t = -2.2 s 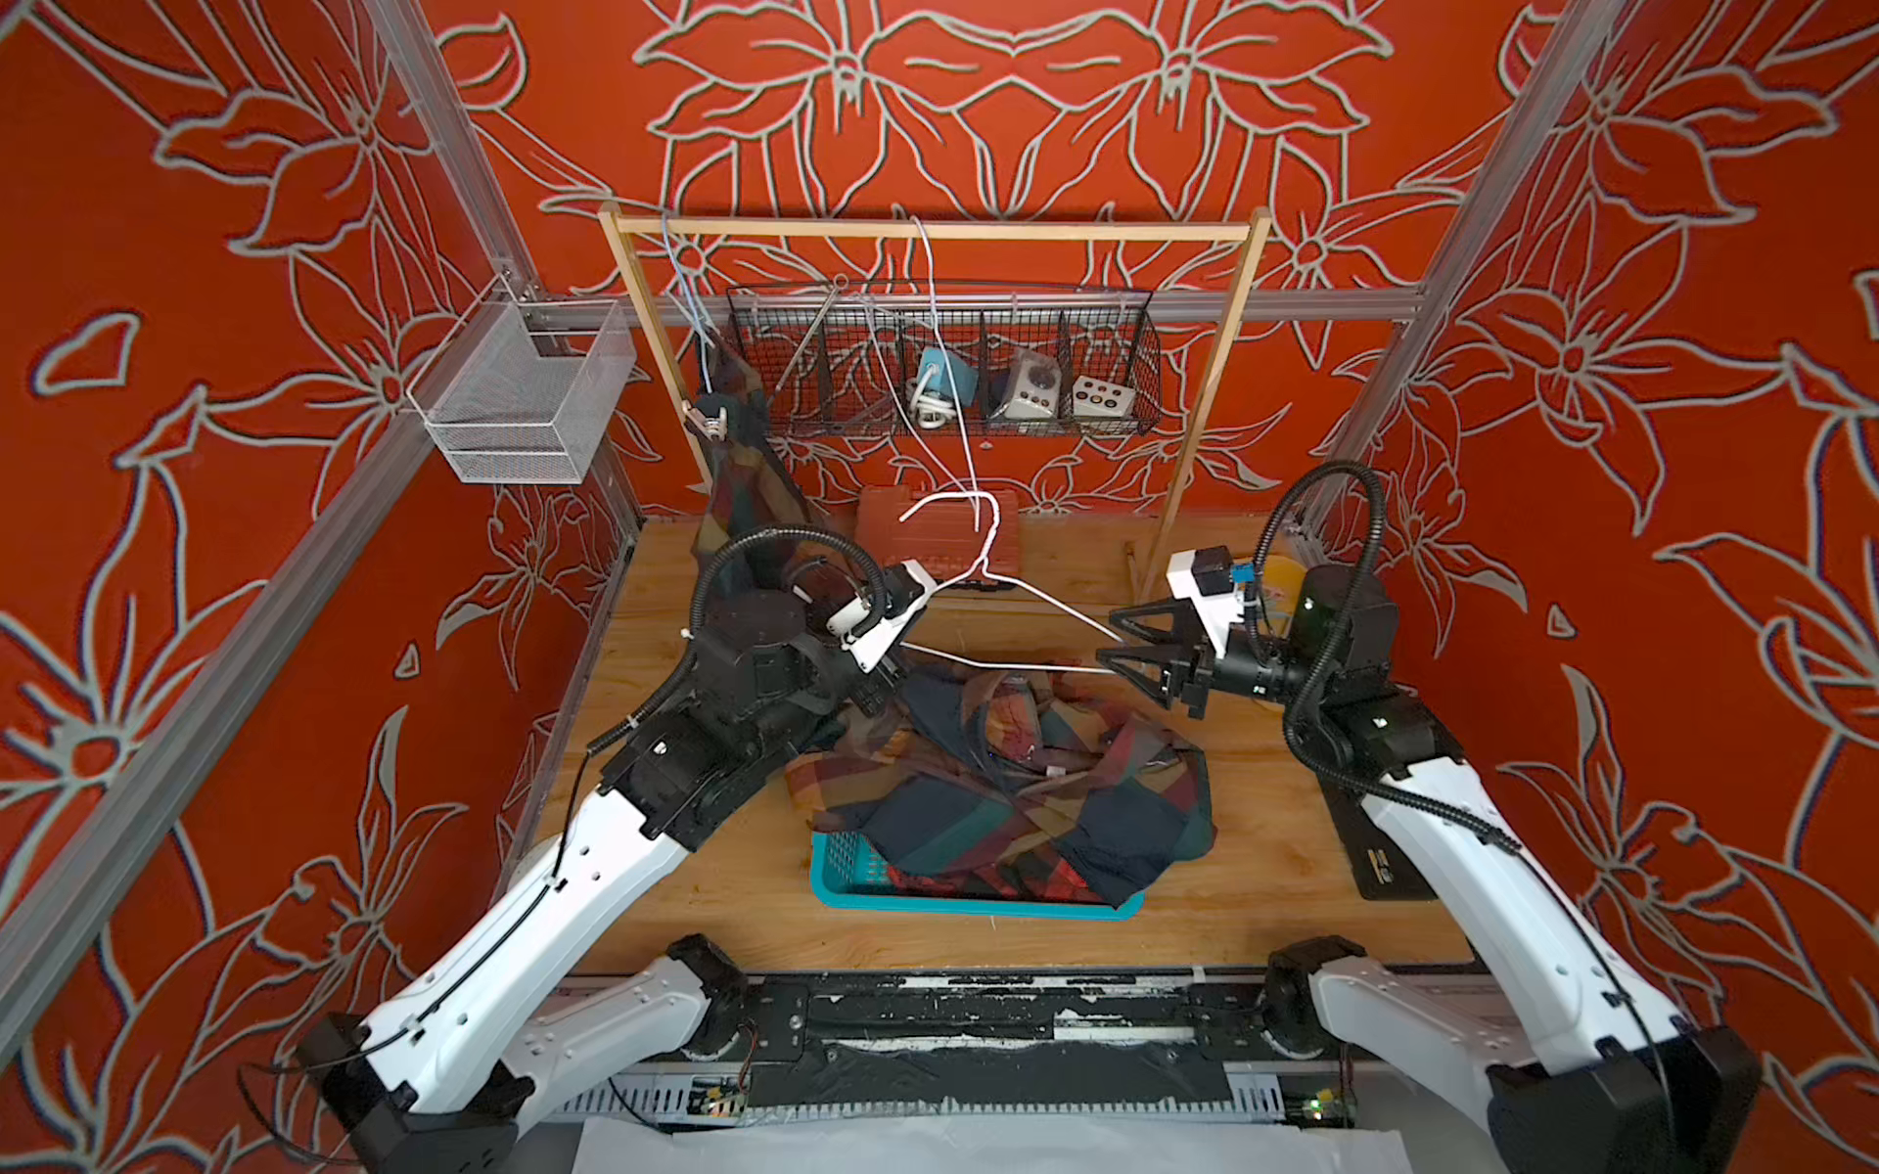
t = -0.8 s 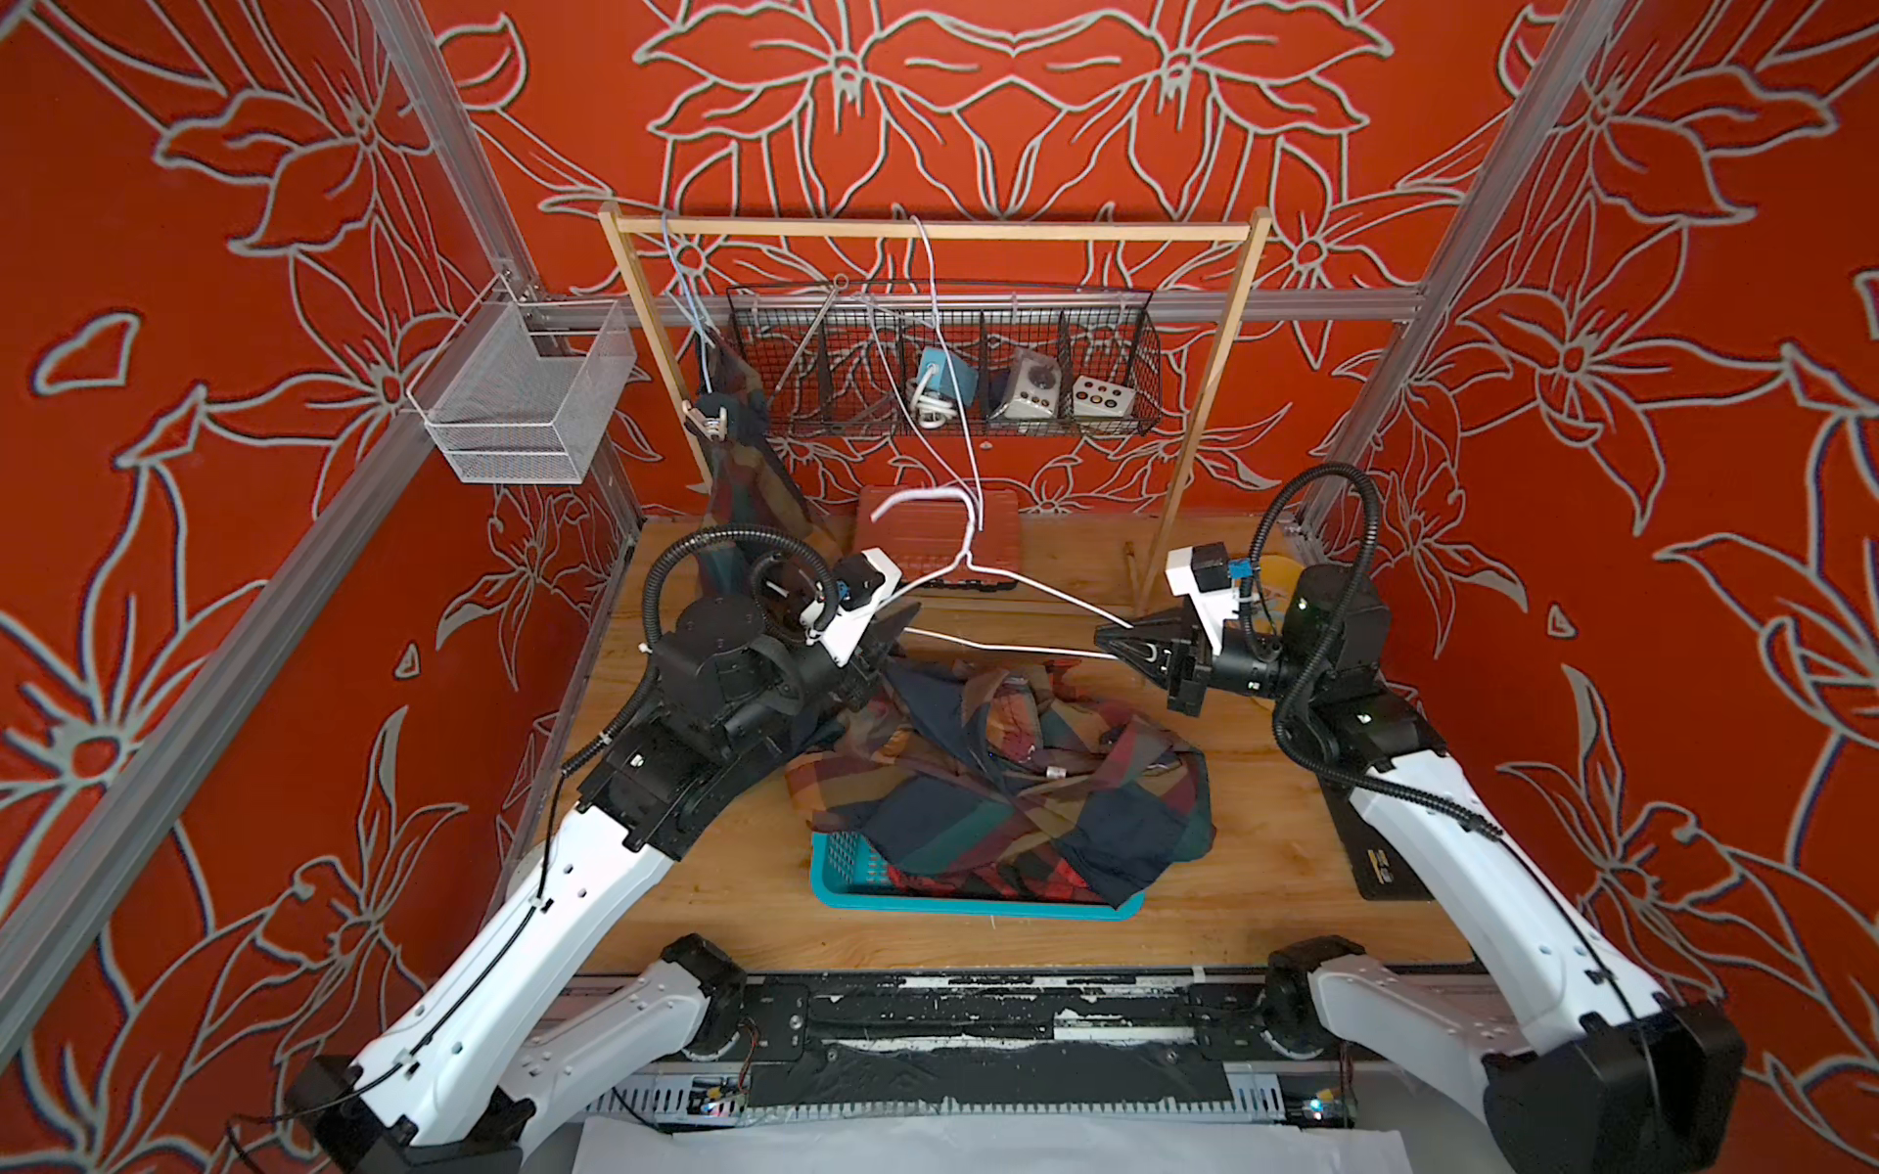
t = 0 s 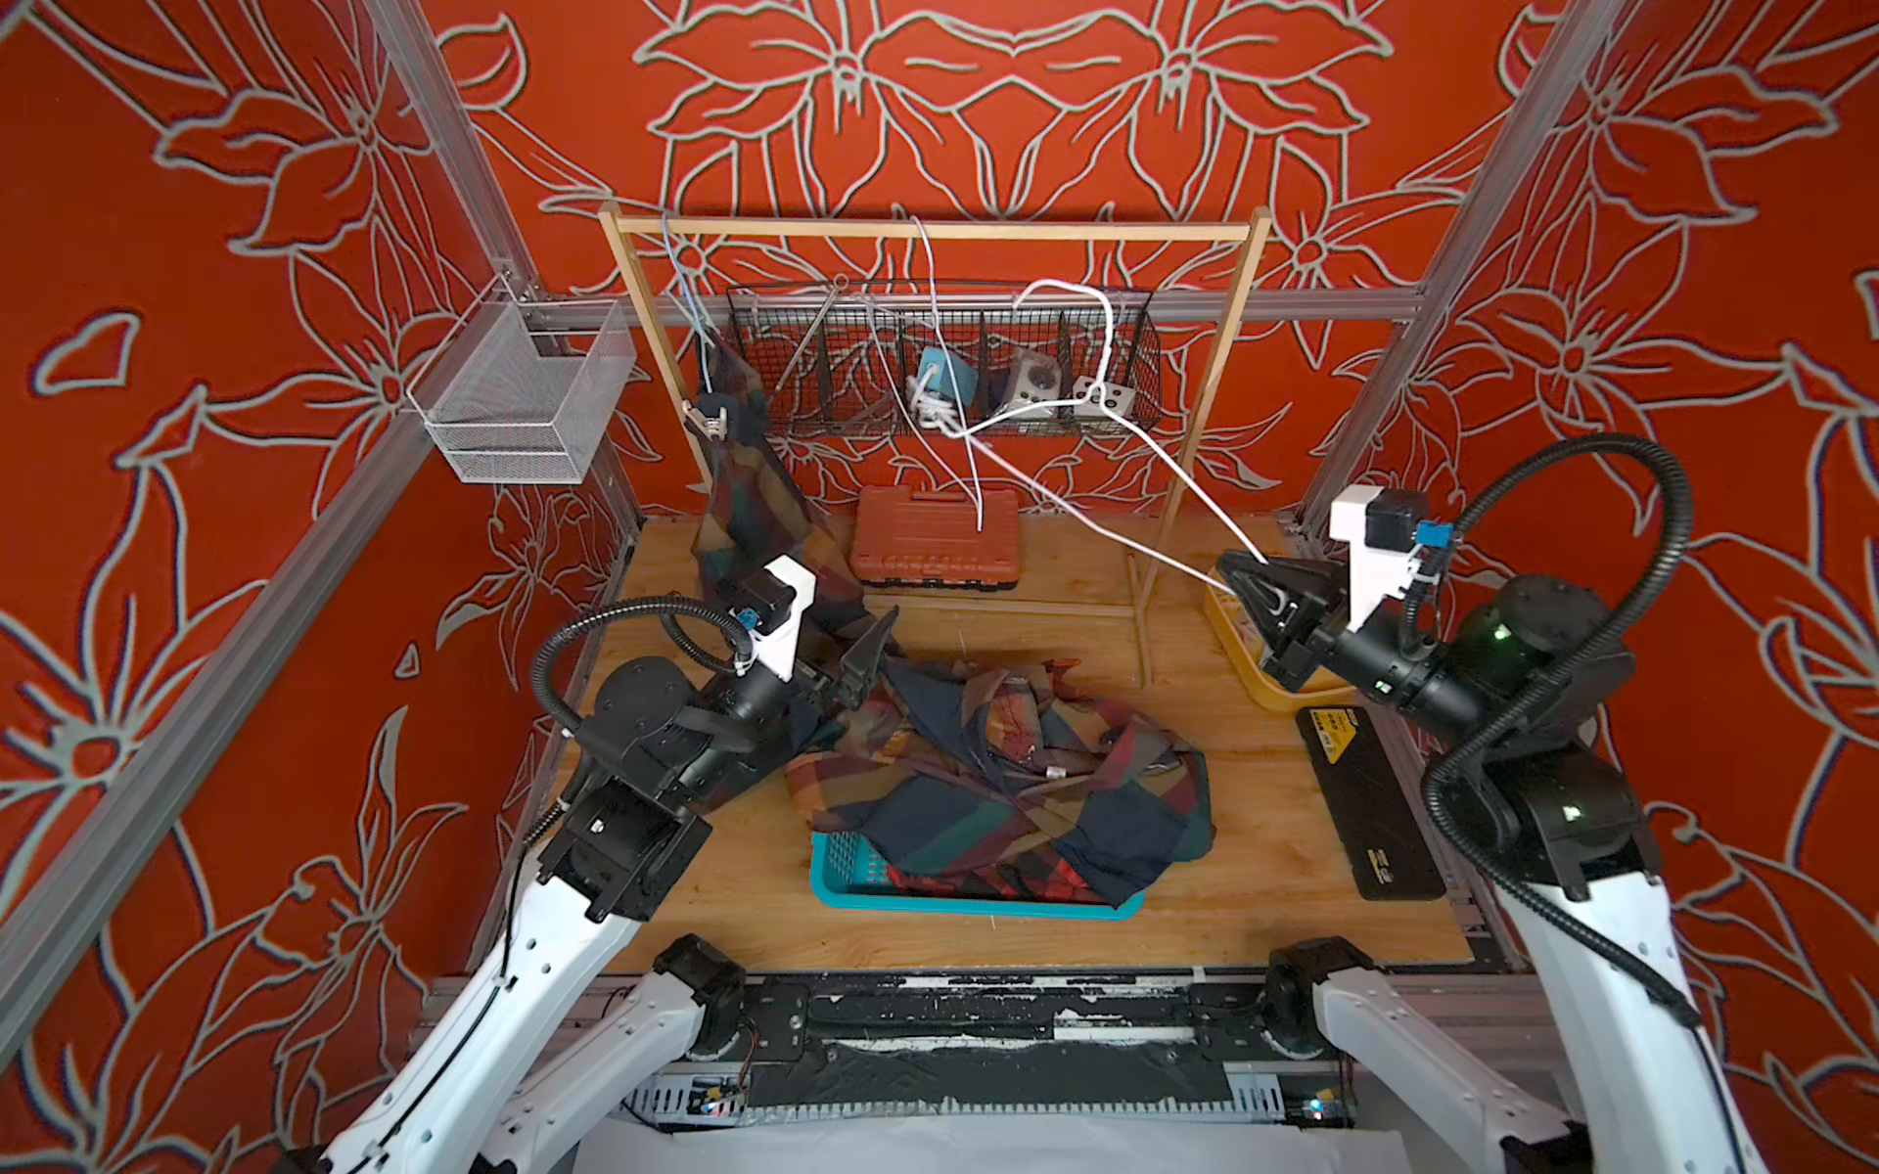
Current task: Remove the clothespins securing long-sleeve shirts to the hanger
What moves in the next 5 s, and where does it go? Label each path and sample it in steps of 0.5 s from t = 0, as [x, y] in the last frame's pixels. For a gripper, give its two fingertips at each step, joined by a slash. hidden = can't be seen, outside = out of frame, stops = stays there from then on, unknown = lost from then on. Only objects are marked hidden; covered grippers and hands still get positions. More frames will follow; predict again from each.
white wire hanger: [1092, 443] [1133, 400] [1137, 384] [1139, 362] [1138, 343] [1126, 353] [1072, 369] [1080, 377] [1070, 373] stops
right gripper: [1230, 555]/[1221, 566] [1264, 516]/[1256, 530] [1254, 490]/[1247, 502] [1244, 459]/[1238, 471] [1234, 437]/[1228, 450] [1222, 441]/[1218, 459] [1193, 521]/[1216, 578] [1184, 669]/[1214, 726] [1175, 760]/[1190, 807] [1164, 758]/[1168, 779] [1060, 738]/[1064, 754]

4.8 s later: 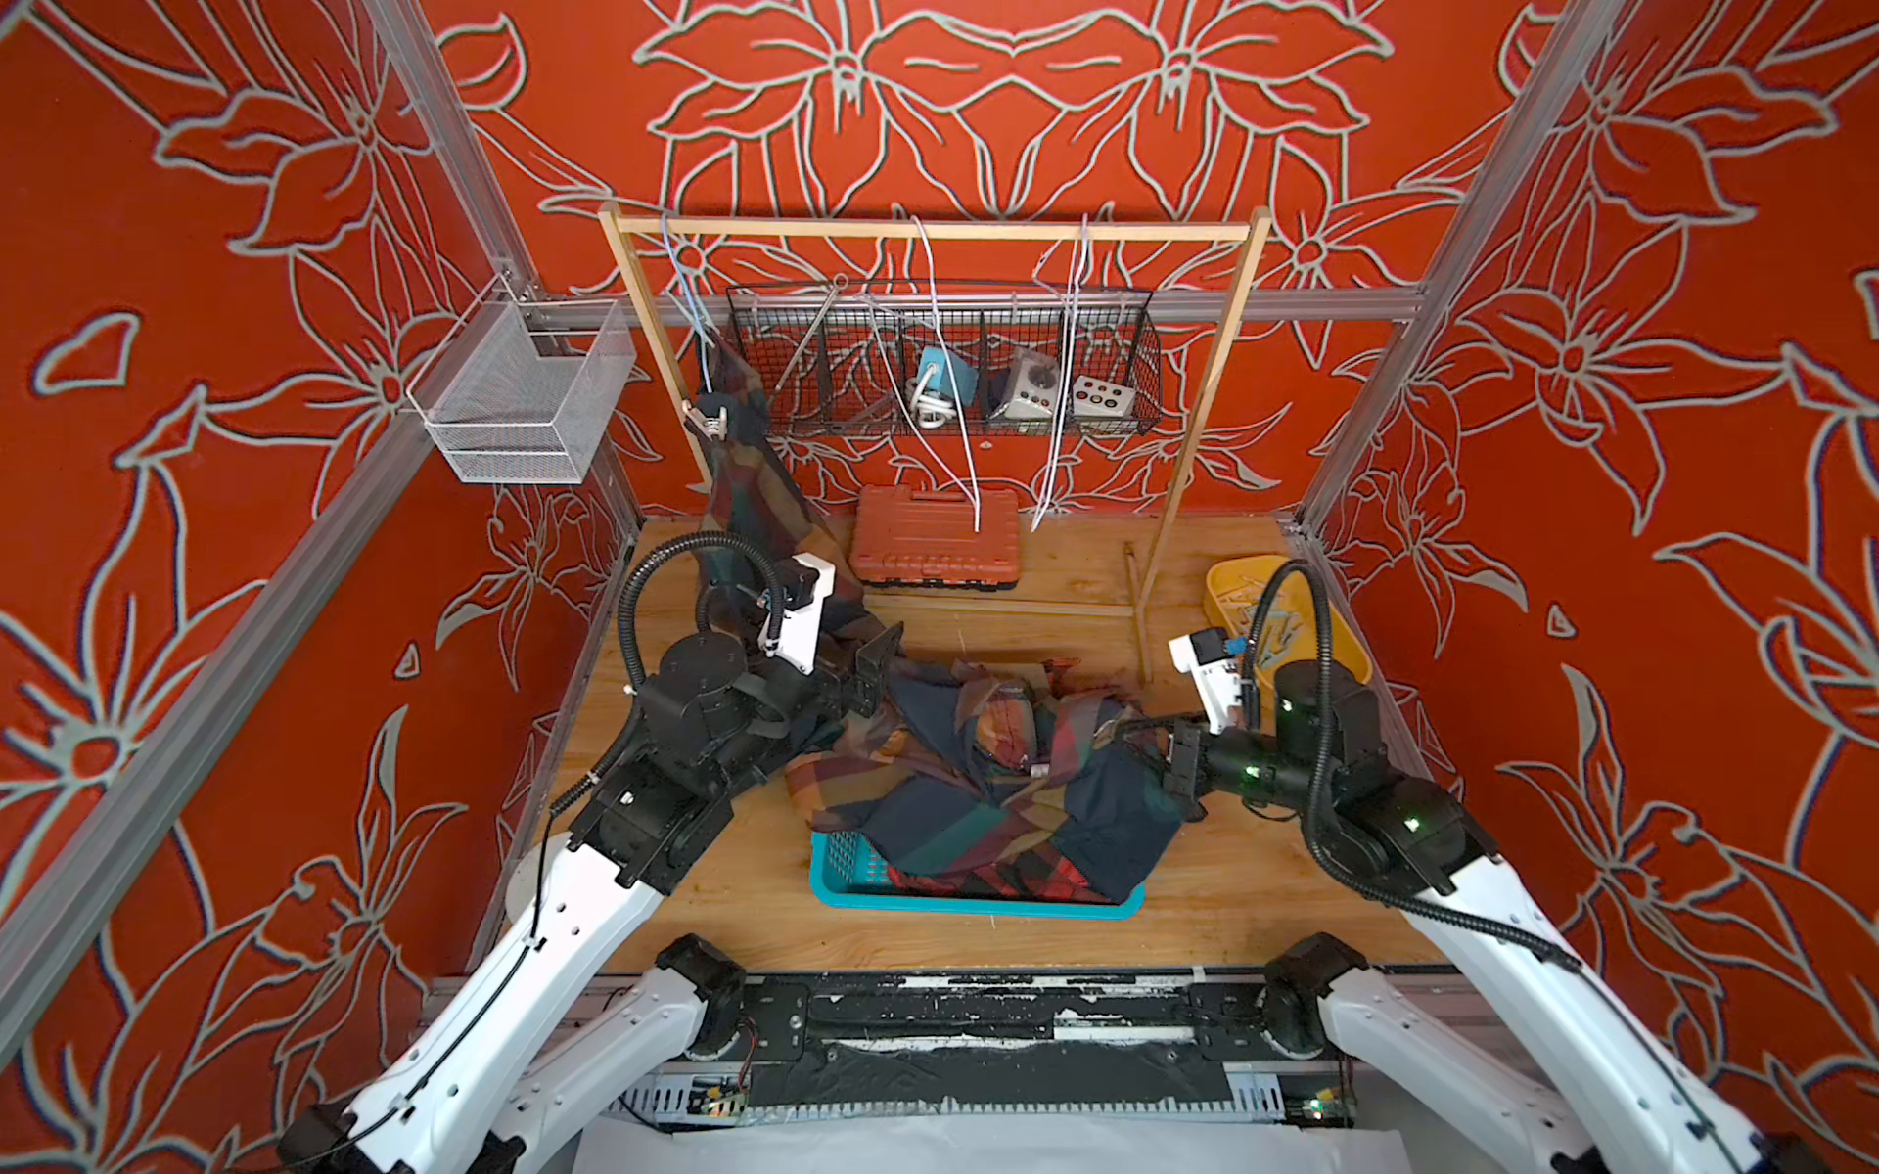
right gripper: [1124, 731]/[1127, 745] [986, 745]/[992, 763] [992, 772]/[998, 792] [1072, 745]/[1078, 780] [1125, 769]/[1134, 808] [1137, 794]/[1151, 827] [1142, 788]/[1155, 819] [1157, 790]/[1166, 822] [1148, 804]/[1154, 828] [1151, 785]/[1154, 803] [1140, 712]/[1143, 727]

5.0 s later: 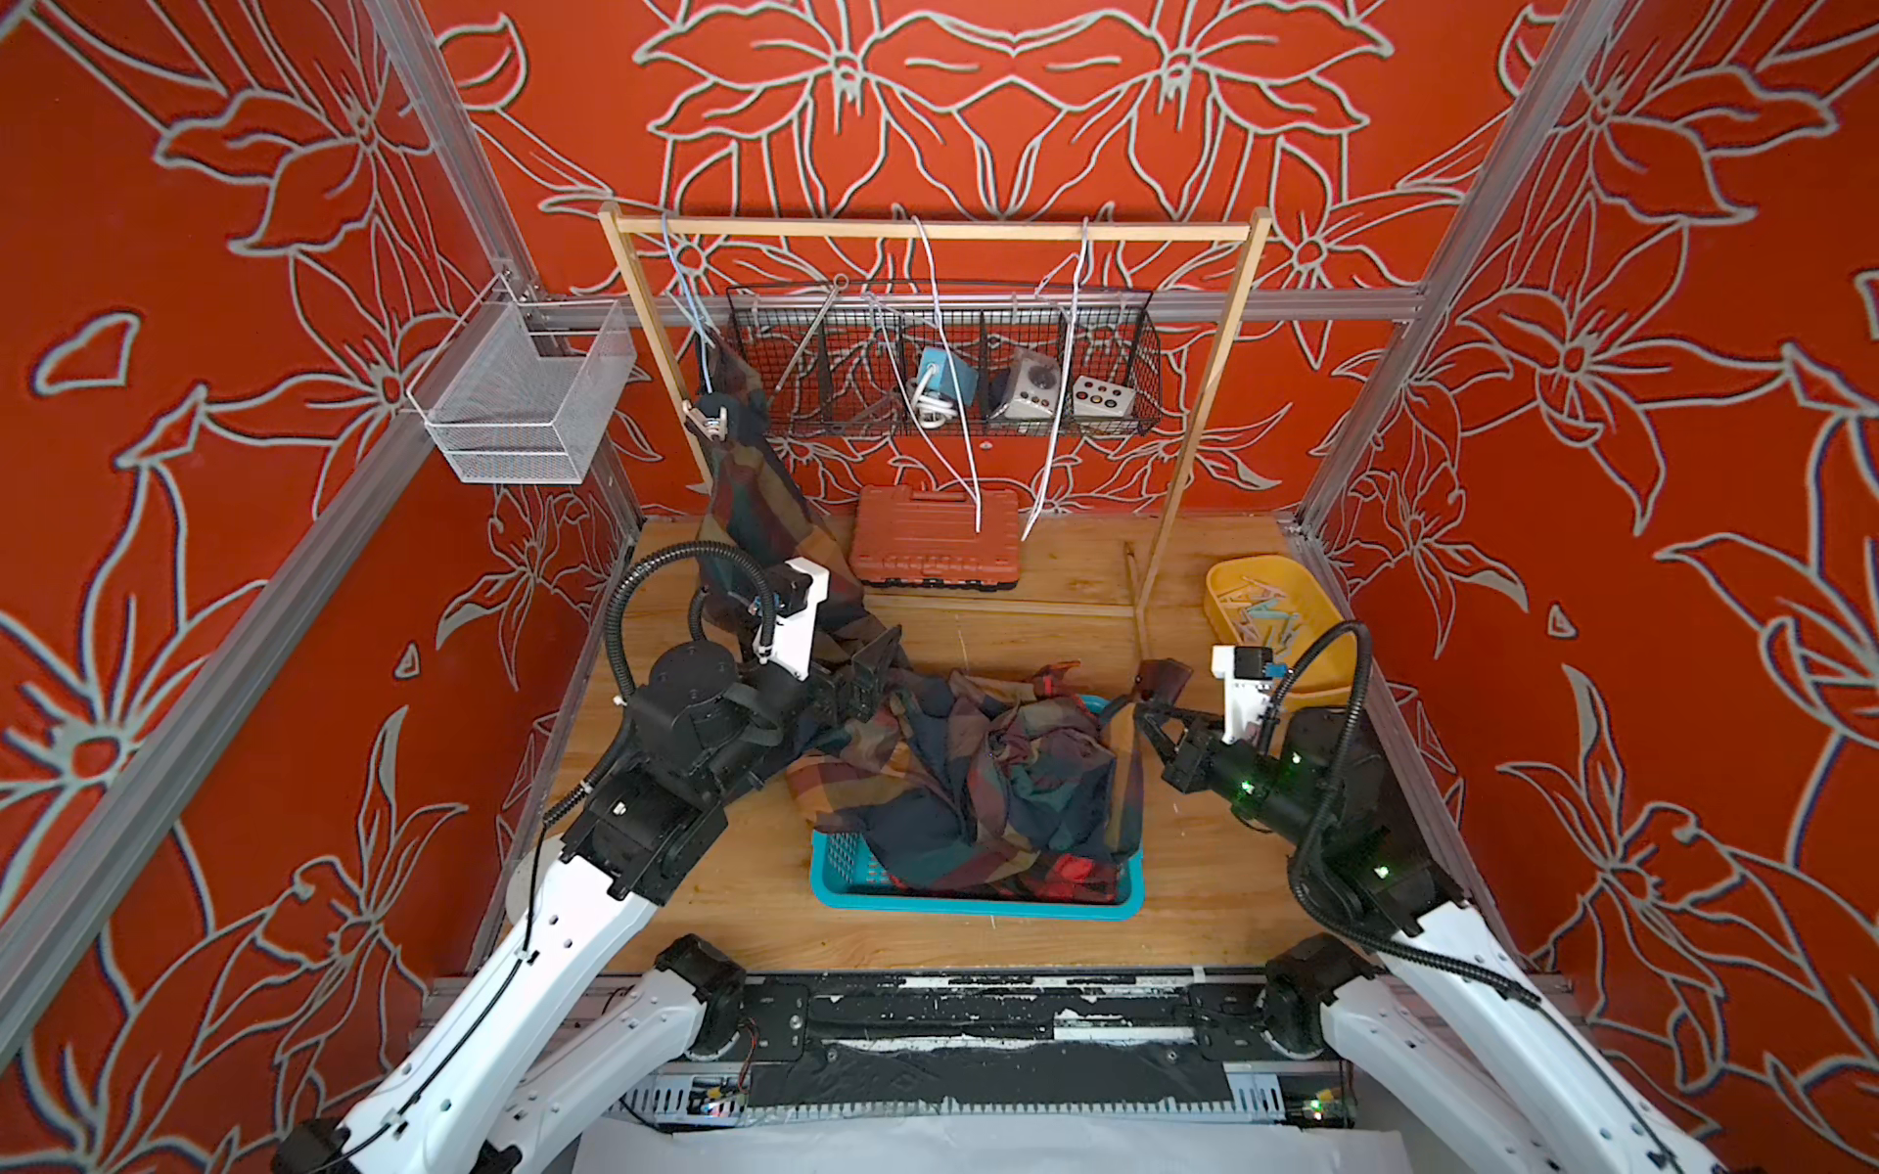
light blue hanger: [708, 358] [708, 358] [708, 358] [708, 358] [708, 358] [697, 358] [719, 358] [760, 358] stops
pale pink clothespin: [708, 420] [708, 420] [708, 420] [708, 420] [708, 420] [702, 415] [737, 406] [799, 408] [823, 408] stops
left gripper: [863, 622]/[896, 628] [843, 610]/[881, 610] [777, 594]/[819, 596] [713, 572]/[759, 583] [730, 524]/[772, 535] [747, 511]/[785, 521] [772, 506]/[812, 514] [821, 505]/[857, 514] [848, 518]/[891, 519] [780, 590]/[824, 596] [726, 615]/[764, 615]
right gripper: [1139, 707]/[1142, 722] [1025, 778]/[1033, 795] [1013, 764]/[1034, 802] [982, 711]/[1021, 762] [990, 704]/[1026, 762] [992, 704]/[1033, 763] [1020, 704]/[1051, 766] [1022, 702]/[1051, 766] [999, 656]/[1031, 730] [954, 534]/[924, 591] [839, 517]/[845, 567]

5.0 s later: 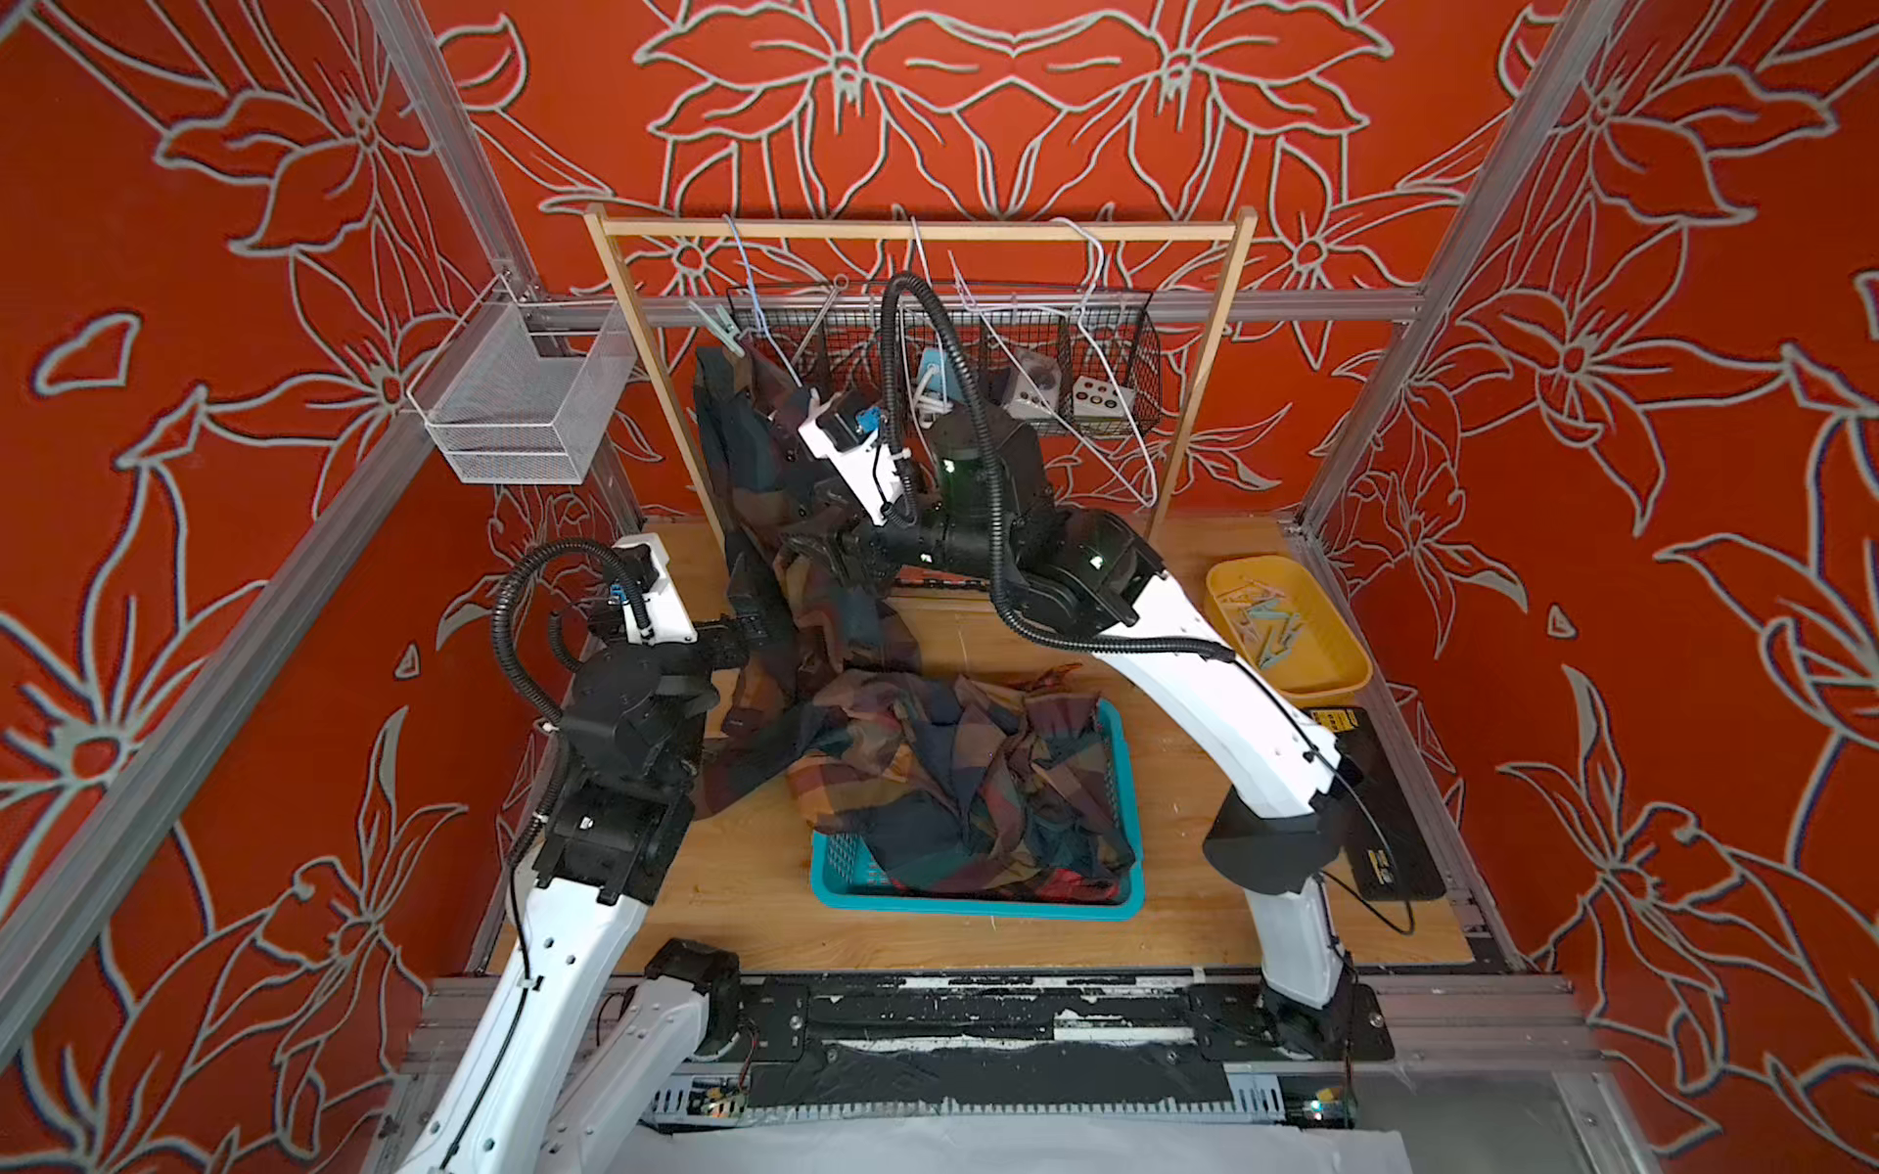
white wire hanger: [1077, 364] [1080, 369] [1078, 372] [1077, 373] [1059, 376] [1035, 381] [1027, 383] stops
mint green clothespin: [719, 326] [717, 326] [716, 326] [716, 326] [679, 346] [629, 374] [637, 365] [647, 354] [648, 342] [648, 332] [663, 334]
pale pink clothespin: [822, 408] [836, 403] [838, 402] [835, 402] [829, 401] [822, 399] [827, 396] [832, 390] [834, 381] [839, 377] [858, 383]
wooden clothes rack: [922, 440] [922, 440] [922, 440] [922, 440] [899, 449] [868, 460] stops
right gripper: [831, 517]/[840, 566] [838, 503]/[854, 546] [846, 486]/[864, 527] [851, 481]/[866, 518] [859, 477]/[870, 506] [868, 470]/[875, 491] [869, 466]/[875, 485] [868, 461]/[874, 479] [866, 454]/[872, 472] [872, 449]/[877, 467] [890, 451]/[896, 469]

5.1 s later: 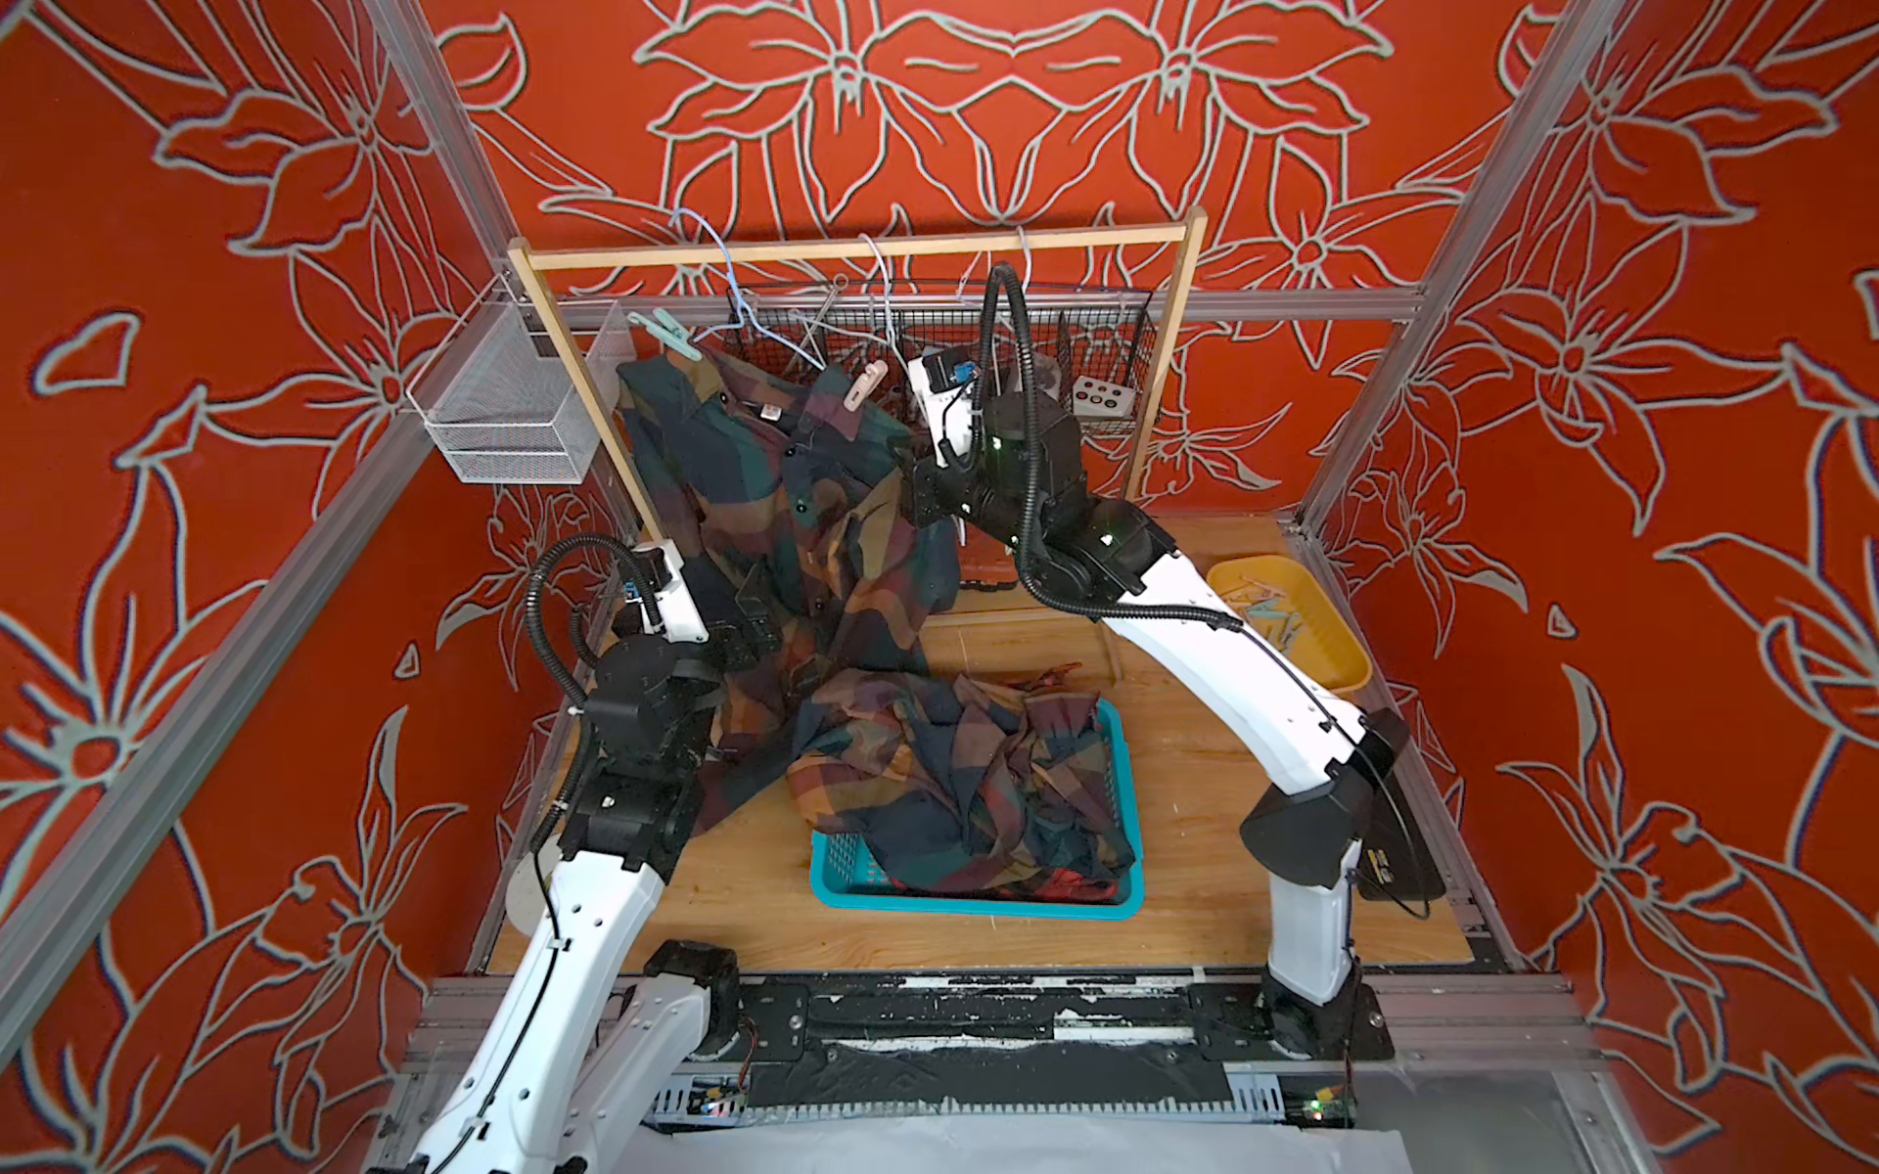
buttoned plaid shirt: [787, 555] [816, 564] [843, 575] [859, 590] [875, 605] [890, 555] [901, 570] [925, 649] [935, 726] [939, 745] [944, 744]
light blue hanger: [772, 346] [811, 359] [846, 372] [863, 383] [881, 393] [878, 302] [888, 319] [921, 431] [950, 551] [968, 586] [984, 588]
mint green clothespin: [666, 335] [701, 346] [731, 358] [743, 370] [755, 382] [722, 302] [728, 338] [777, 458] [838, 570] [871, 594] [897, 585]
pale pink clothespin: [863, 384] [912, 402] [959, 421] [996, 439] [1033, 458] [1057, 387] [1087, 398] [1102, 490] [1089, 595] [1089, 637] [1106, 639]
left gripper: [731, 610]/[769, 619] [725, 597]/[761, 606] [722, 582]/[757, 591] [739, 557]/[771, 565] [755, 531]/[784, 540] [802, 525]/[831, 537] [858, 558]/[892, 572] [912, 664]/[941, 680] [934, 756]/[954, 776] [929, 781]/[947, 809] [918, 744]/[919, 785]
right gripper: [896, 452]/[901, 470] [941, 473]/[947, 491] [984, 493]/[989, 511] [1015, 508]/[1019, 525] [1045, 522]/[1048, 540] [1057, 464]/[1060, 478] [1075, 473]/[1077, 488] [1093, 558]/[1096, 572] [1096, 653]/[1099, 667] [1098, 693]/[1101, 706] [1112, 694]/[1115, 706]

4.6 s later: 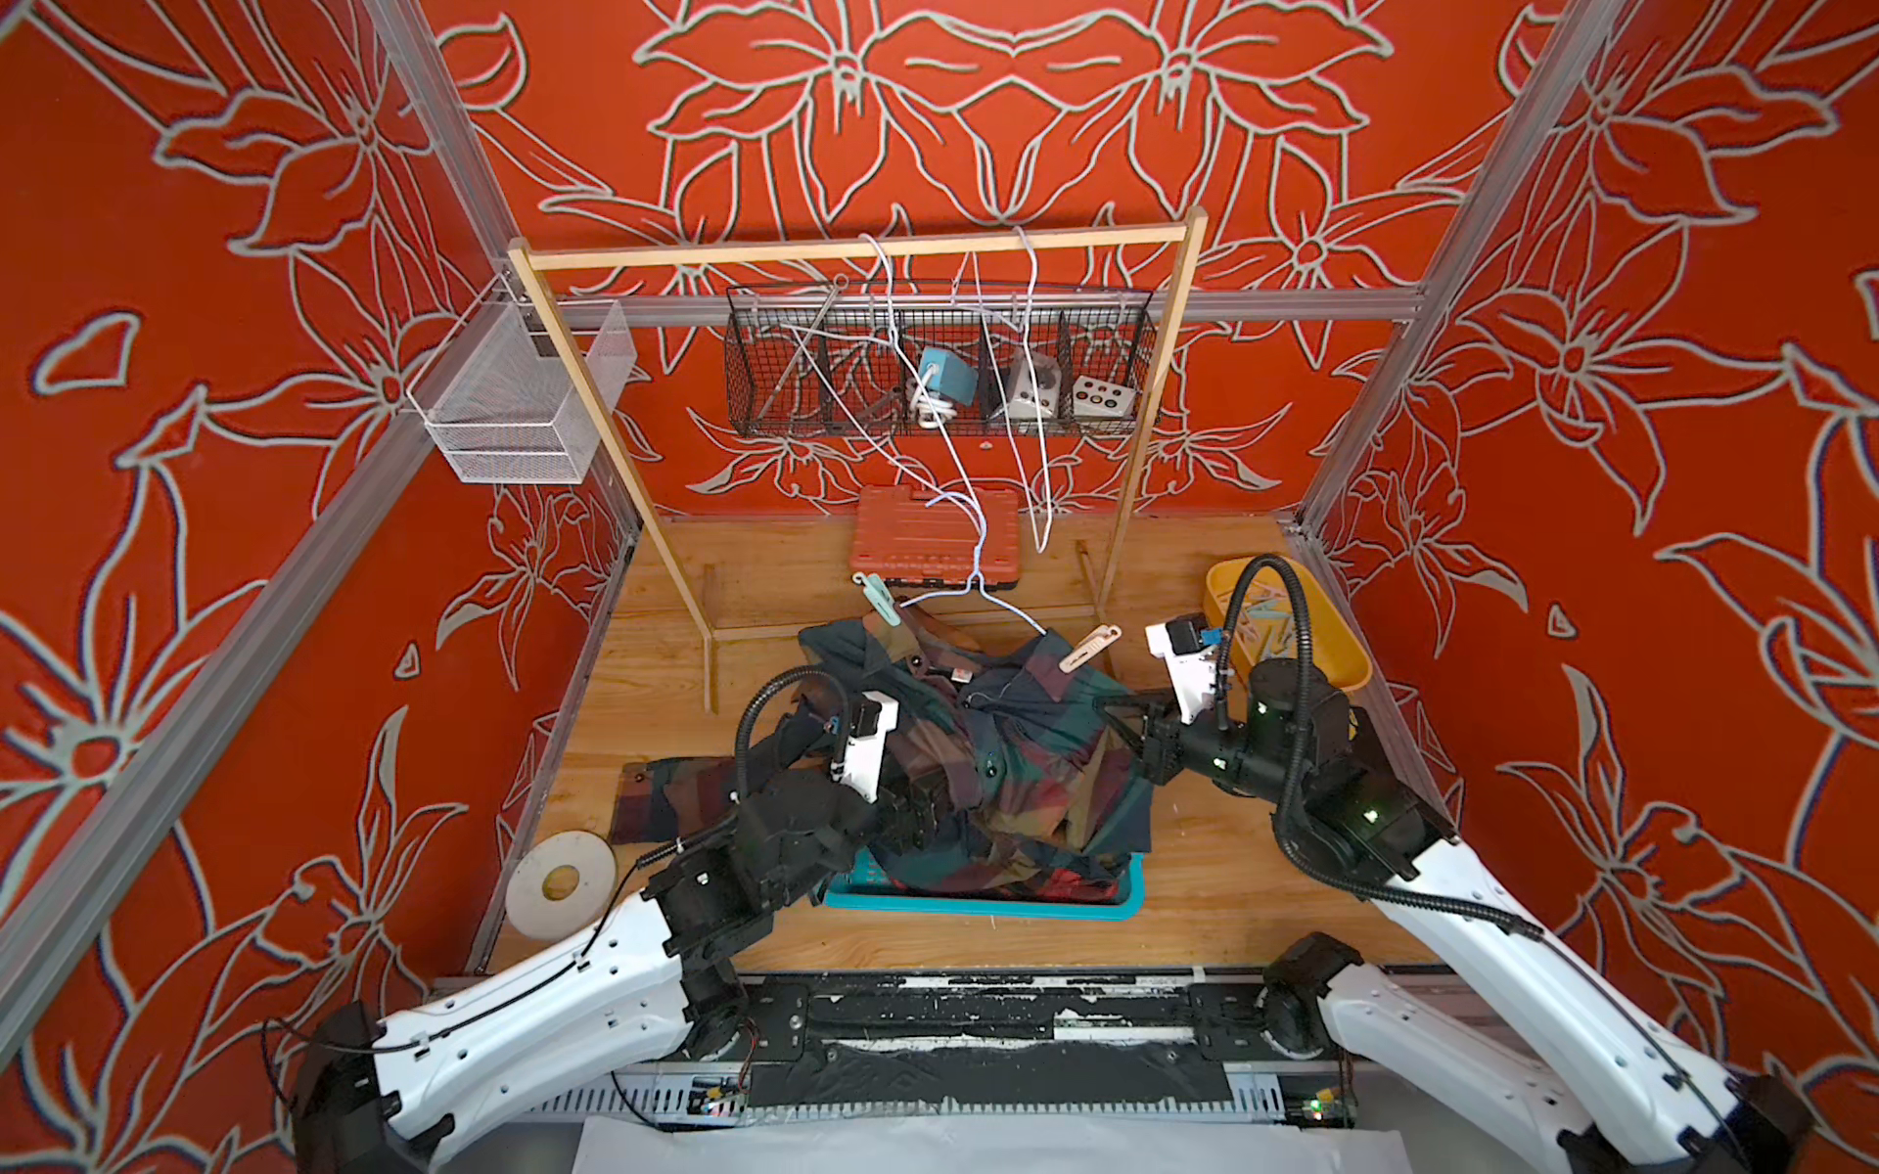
light blue hanger: [972, 593] [986, 587] [981, 596] [967, 616] [949, 633] [939, 637] stops
pale pink clothespin: [1089, 646] [1110, 637] [1101, 649] [1091, 662] [1076, 673] [1064, 671] stops
left gripper: [928, 787]/[945, 816] [916, 734]/[913, 778] [966, 660]/[975, 707] [947, 605]/[981, 598] [970, 597]/[996, 593] [978, 589]/[988, 593] [974, 588]/[982, 594] [986, 591]/[991, 600] [999, 595]/[999, 606] stops
right gripper: [1098, 701]/[1101, 713] [1116, 693]/[1119, 704] [1110, 699]/[1113, 710] [1103, 710]/[1106, 722] [1096, 718]/[1099, 731] [1095, 708]/[1095, 730] [1100, 688]/[1095, 725] [1098, 666]/[1092, 712] [1096, 644]/[1090, 698] [1079, 640]/[1079, 697] [1060, 640]/[1066, 699]

